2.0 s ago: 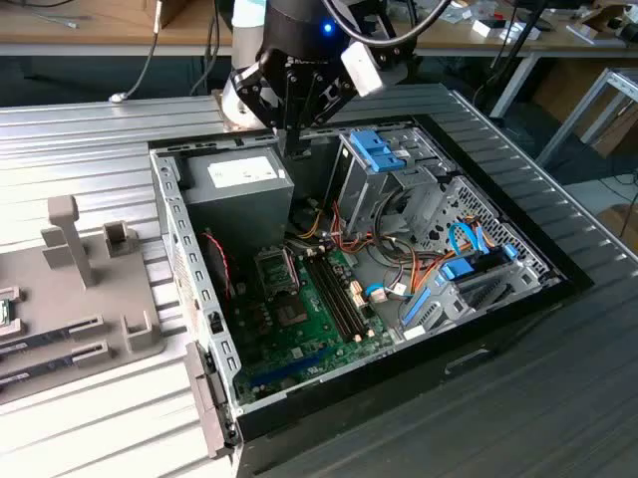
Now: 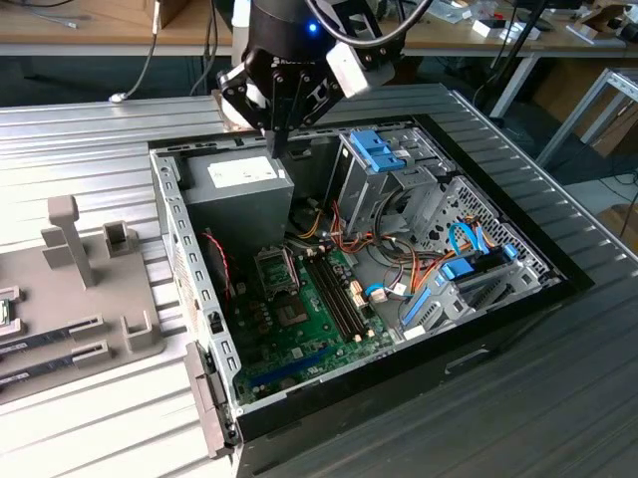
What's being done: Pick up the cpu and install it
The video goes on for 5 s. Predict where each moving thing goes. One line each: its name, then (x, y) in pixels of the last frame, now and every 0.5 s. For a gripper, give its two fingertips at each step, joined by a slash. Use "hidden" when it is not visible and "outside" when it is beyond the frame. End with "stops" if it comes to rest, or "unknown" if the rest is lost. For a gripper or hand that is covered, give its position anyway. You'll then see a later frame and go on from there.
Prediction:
gripper: (275, 151)/(275, 151) (272, 152)/(272, 152) (269, 152)/(268, 152) (265, 153)/(264, 153) (261, 153)/(260, 153) (258, 153)/(258, 153) (254, 154)/(254, 154) (250, 154)/(250, 154) (247, 155)/(247, 155) (244, 155)/(244, 155) (241, 155)/(241, 156)

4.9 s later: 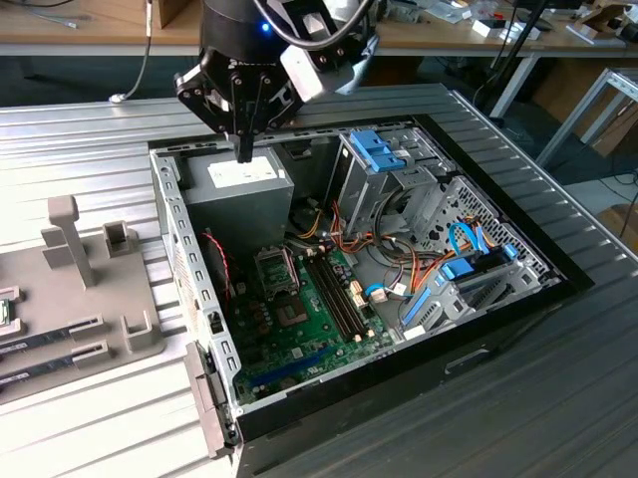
gripper: (242, 155)/(241, 155) (239, 156)/(238, 156) (236, 156)/(235, 156) (231, 157)/(230, 157) (226, 157)/(226, 157) (222, 158)/(222, 158) (218, 158)/(218, 158) (216, 159)/(215, 159) (214, 159)/(214, 159) stops

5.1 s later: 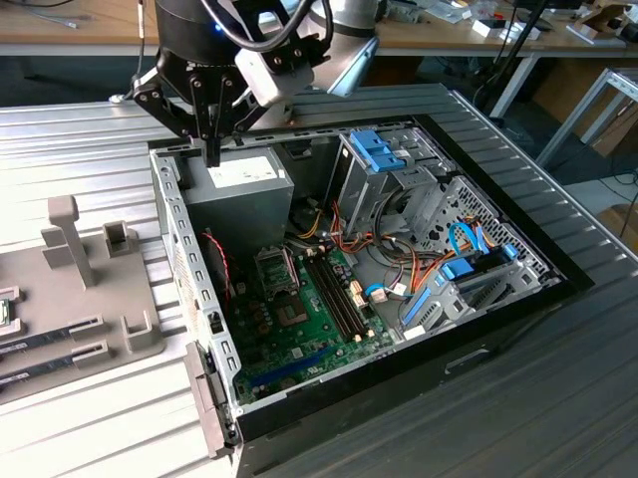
gripper: (210, 159)/(210, 160) (209, 160)/(208, 160) (207, 160)/(206, 160) (205, 160)/(204, 160) (203, 160)/(202, 161) (200, 161)/(200, 161) (198, 161)/(197, 161) (195, 162)/(195, 162) (192, 162)/(191, 162) (189, 163)/(188, 163) (186, 163)/(185, 163)

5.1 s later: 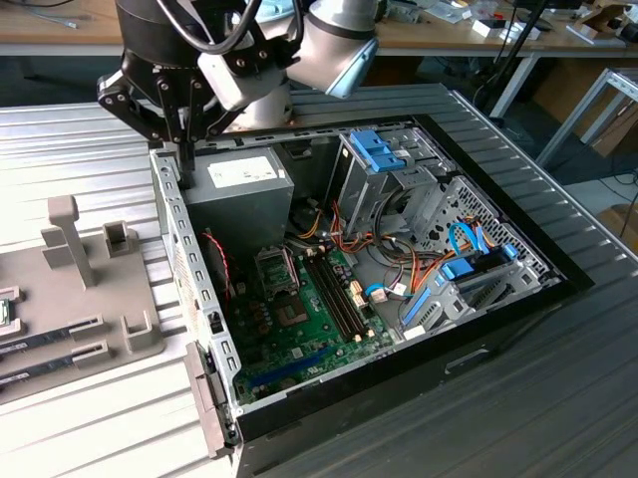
gripper: (185, 163)/(184, 163) (180, 164)/(180, 164) (177, 164)/(176, 164) (172, 165)/(171, 165) (167, 166)/(166, 166) (162, 166)/(161, 167) (158, 167)/(157, 167) (156, 167)/(155, 168) (154, 168)/(153, 168) (150, 168)/(149, 168) (146, 169)/(145, 169)

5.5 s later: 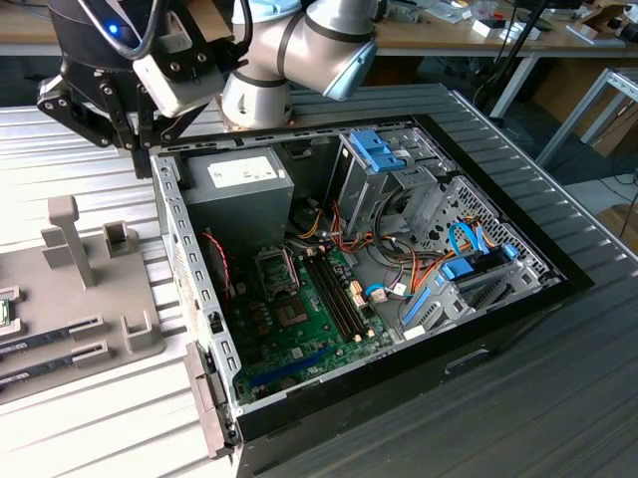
gripper: (143, 169)/(142, 169) (139, 170)/(139, 170) (135, 171)/(134, 171) (131, 171)/(130, 171) (127, 172)/(127, 172) (124, 172)/(124, 172) (121, 172)/(121, 172) (116, 173)/(115, 173) (111, 174)/(111, 174) (108, 174)/(107, 174) (105, 174)/(104, 175)

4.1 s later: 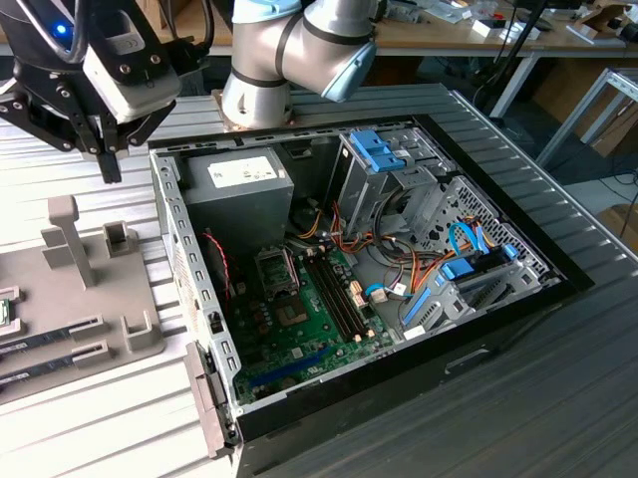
gripper: (111, 174)/(110, 174) (107, 174)/(107, 174) (104, 175)/(103, 175) (100, 175)/(99, 175) (96, 176)/(96, 176) (91, 176)/(91, 176) (87, 177)/(86, 177) (83, 177)/(82, 177) (79, 178)/(78, 178) (75, 179)/(74, 179) (70, 179)/(70, 179)

